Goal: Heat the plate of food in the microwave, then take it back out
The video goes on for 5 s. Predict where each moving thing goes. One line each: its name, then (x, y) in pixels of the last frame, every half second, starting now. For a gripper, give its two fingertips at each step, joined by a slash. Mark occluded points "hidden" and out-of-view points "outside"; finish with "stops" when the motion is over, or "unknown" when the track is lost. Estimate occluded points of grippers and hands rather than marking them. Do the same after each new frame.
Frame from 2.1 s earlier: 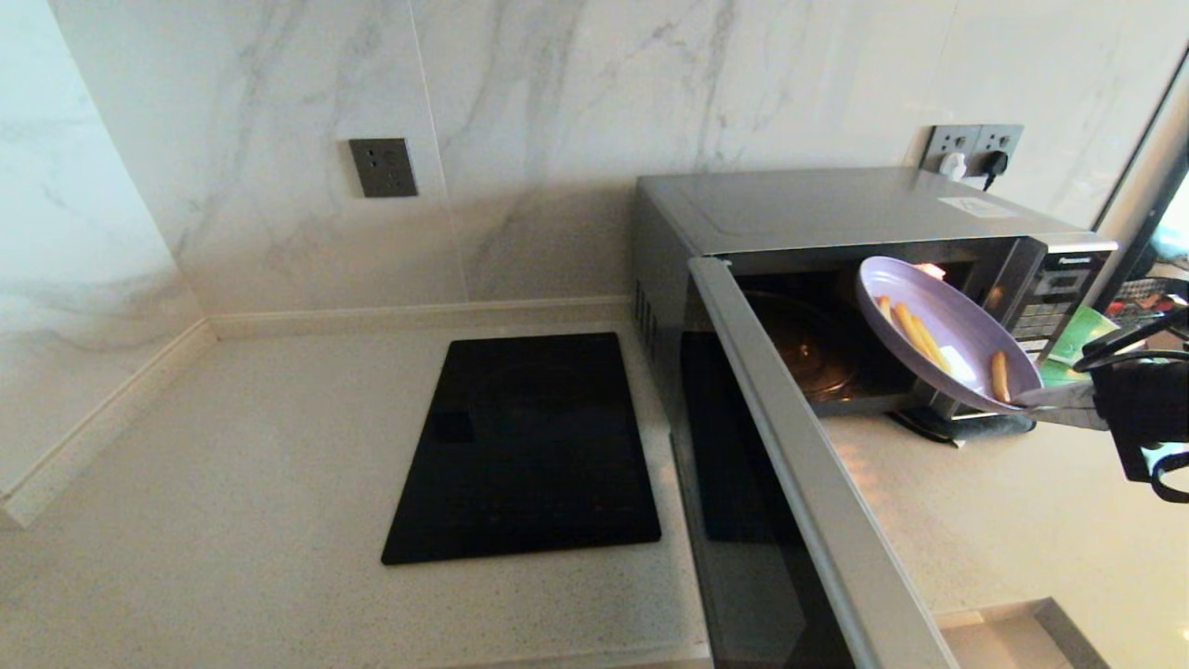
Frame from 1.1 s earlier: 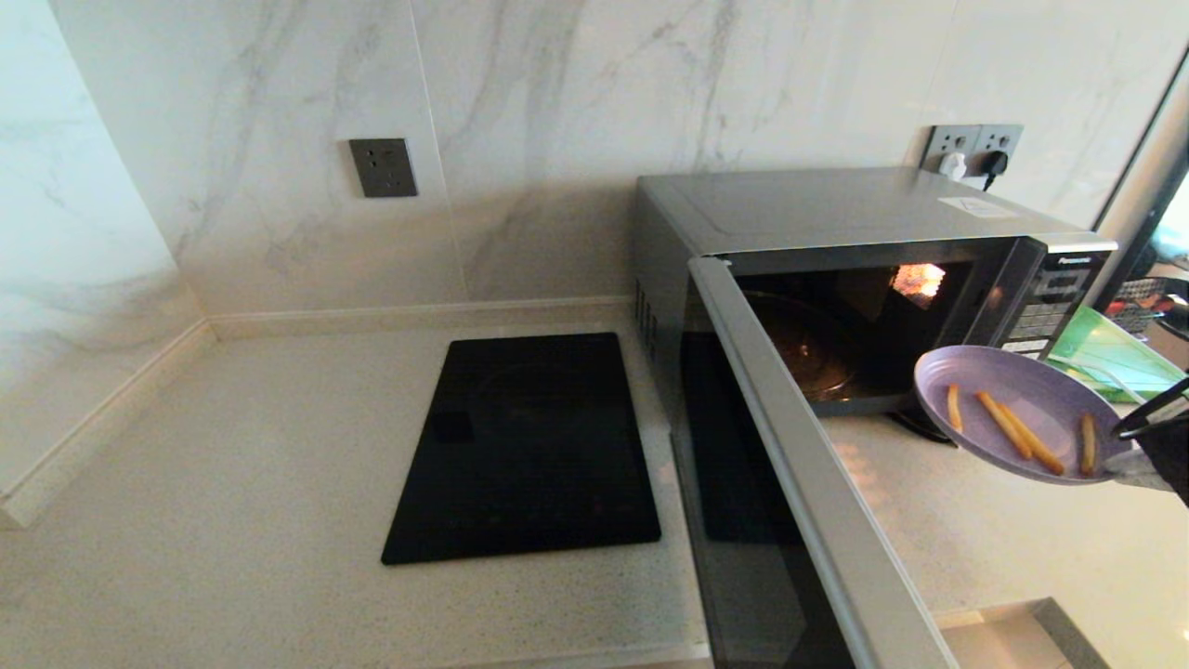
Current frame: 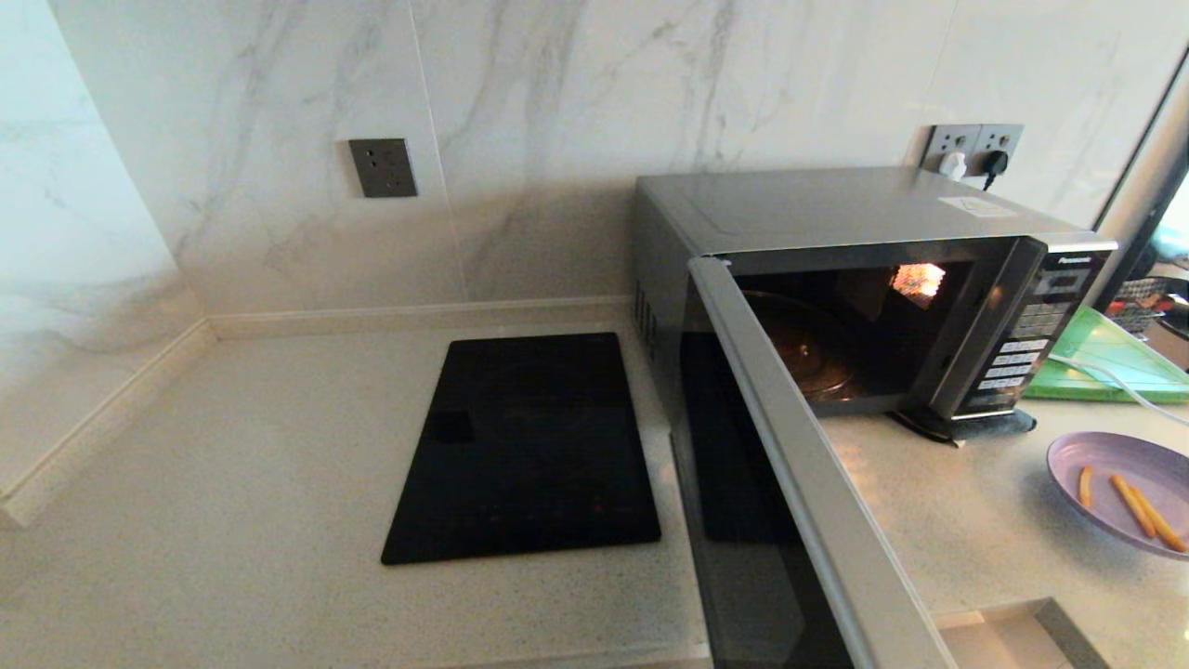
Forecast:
purple plate with fries: (1143, 496) (1151, 502) (1160, 508) (1169, 513) stops
robot's right gripper: outside outside outside outside outside outside outside (1018, 400)/(1111, 447) (933, 360)/(1003, 419) (848, 371)/(911, 435) (789, 426)/(860, 477)

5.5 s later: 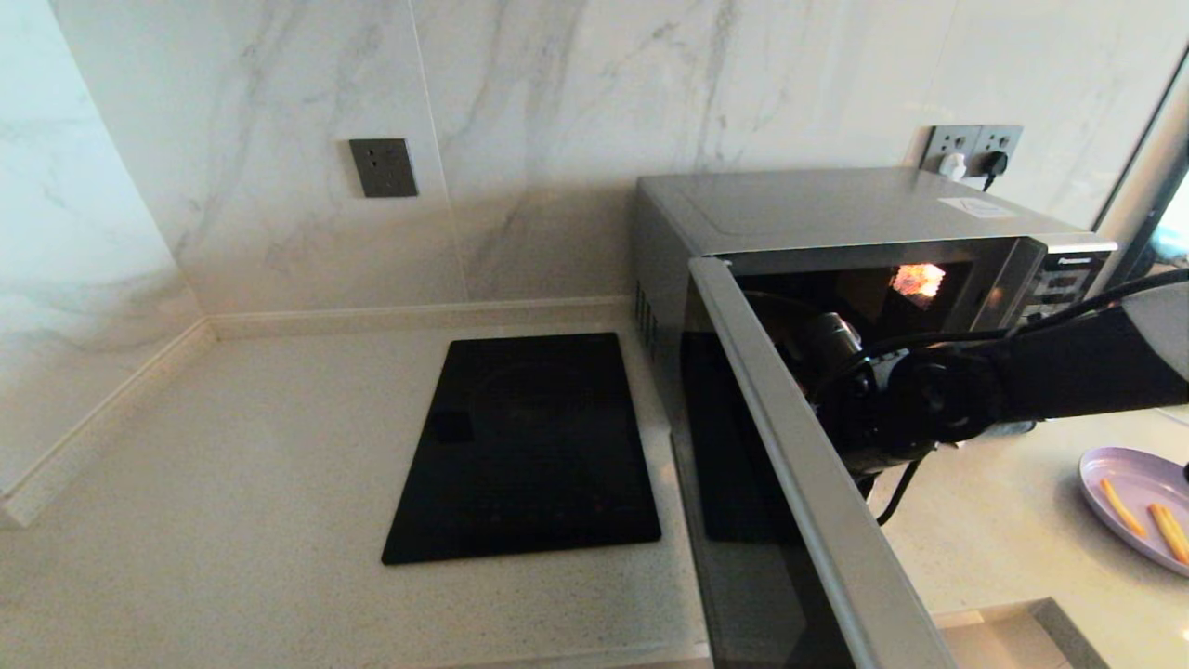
robot's right gripper: (758, 447)/(830, 490) (743, 449)/(811, 489) (733, 448)/(798, 486) (731, 455)/(795, 493) (745, 473)/(813, 504) (760, 493)/(833, 519) (800, 506)/(880, 534) (803, 473)/(882, 504) (789, 456)/(863, 503) (781, 476)/(852, 528) (778, 484)/(846, 534)

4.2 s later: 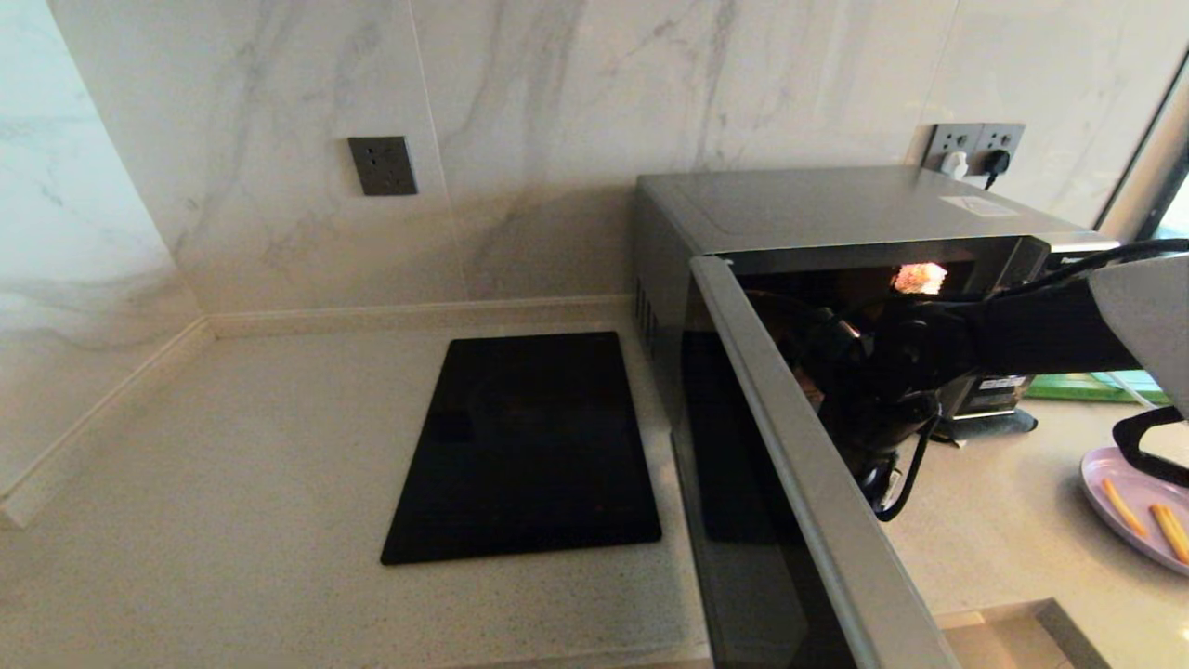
robot's right gripper: (783, 462)/(855, 513) (778, 478)/(846, 529) (779, 488)/(848, 539) (781, 497)/(851, 546) (794, 512)/(839, 543) (799, 518)/(835, 542) (801, 521)/(837, 545) (814, 523)/(833, 536) (830, 525)/(832, 526) (859, 505)/(861, 506) (934, 457)/(936, 458)

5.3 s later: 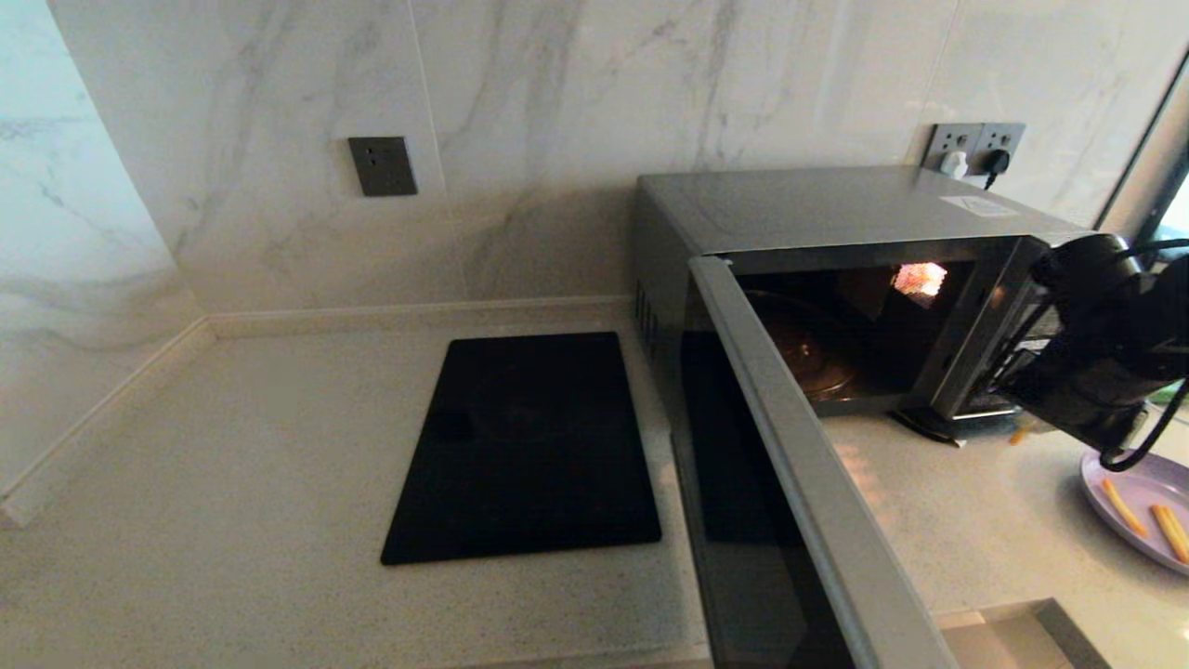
french fry: (1024, 429) (1128, 424) (1129, 466) (1113, 489) stops
robot's right gripper: (1033, 423)/(1035, 424) (1151, 417)/(1153, 418) (1160, 436)/outside (1150, 426)/outside (1157, 317)/outside (1124, 273)/outside (1182, 302)/outside outside (966, 471)/(966, 471) (814, 519)/(815, 517) (763, 487)/(765, 487)

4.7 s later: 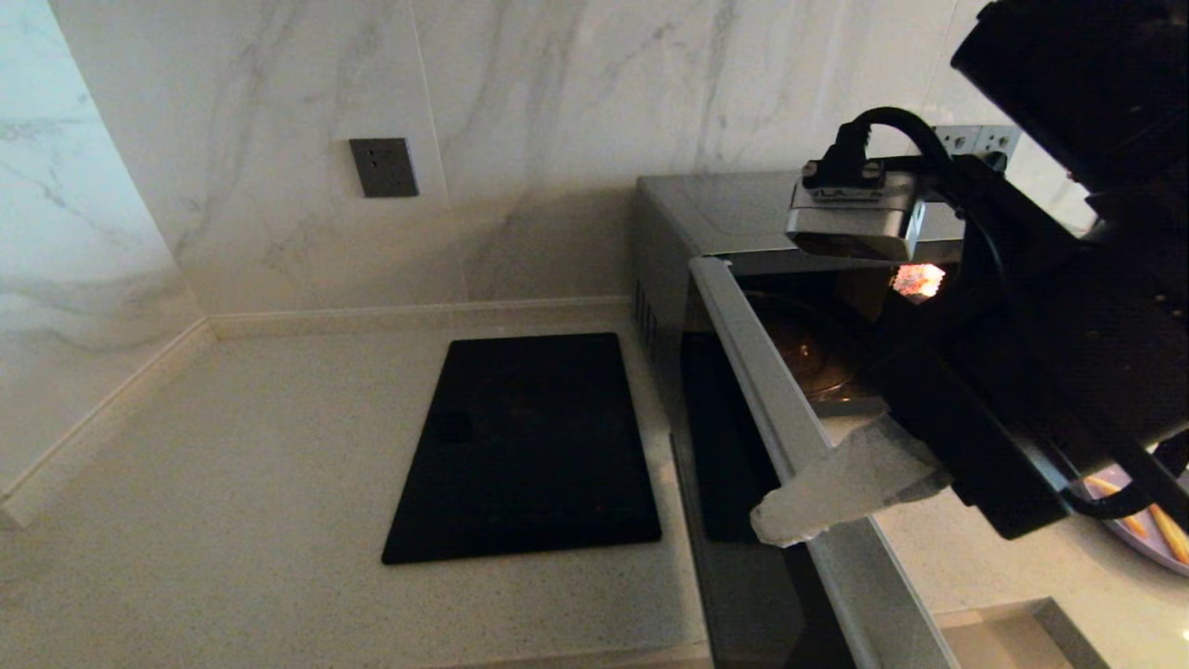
microwave door: (786, 502) (826, 507) (894, 499) (920, 474) (930, 435) (914, 390) (878, 357) (867, 349) (859, 344) stops
robot's right gripper: (768, 517)/(770, 516) (787, 441)/(789, 441) (860, 383)/(863, 383) (930, 392)/(933, 392) (999, 367)/(1002, 367) (1026, 342)/(1029, 343) (1004, 309)/(1006, 310) (975, 287)/(977, 288) (961, 286)/(963, 287) (976, 296)/(978, 297) (1124, 338)/(1127, 339)

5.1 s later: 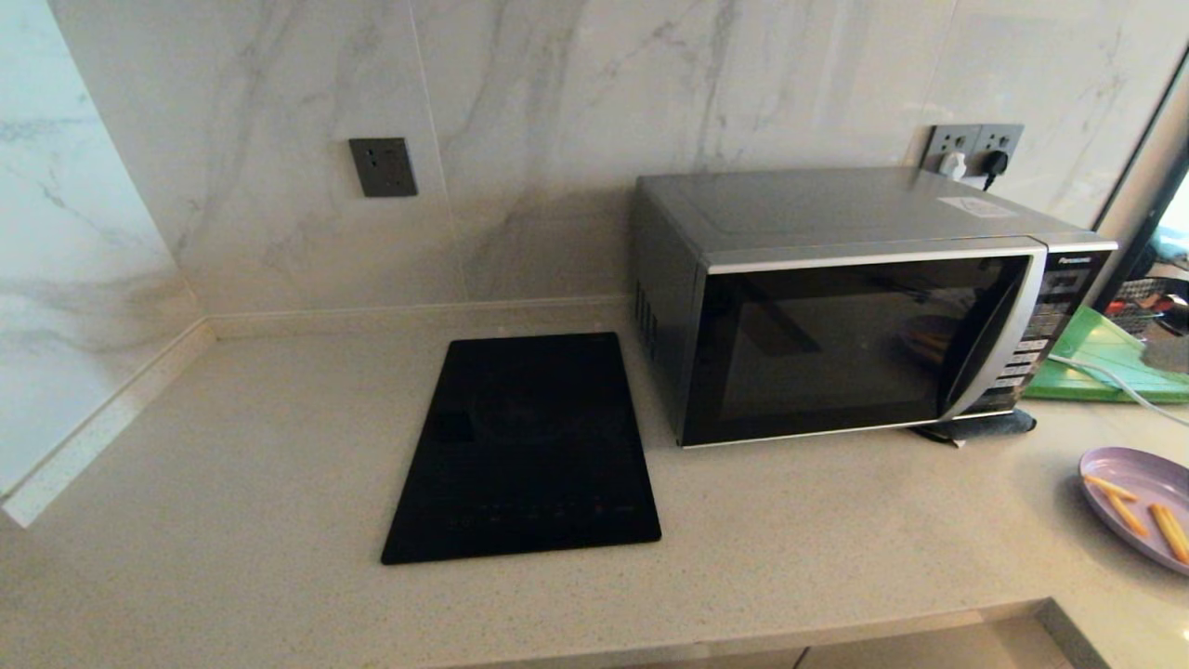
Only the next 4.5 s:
robot's right gripper: (1156, 352)/(1159, 353) outside outside outside outside outside stops

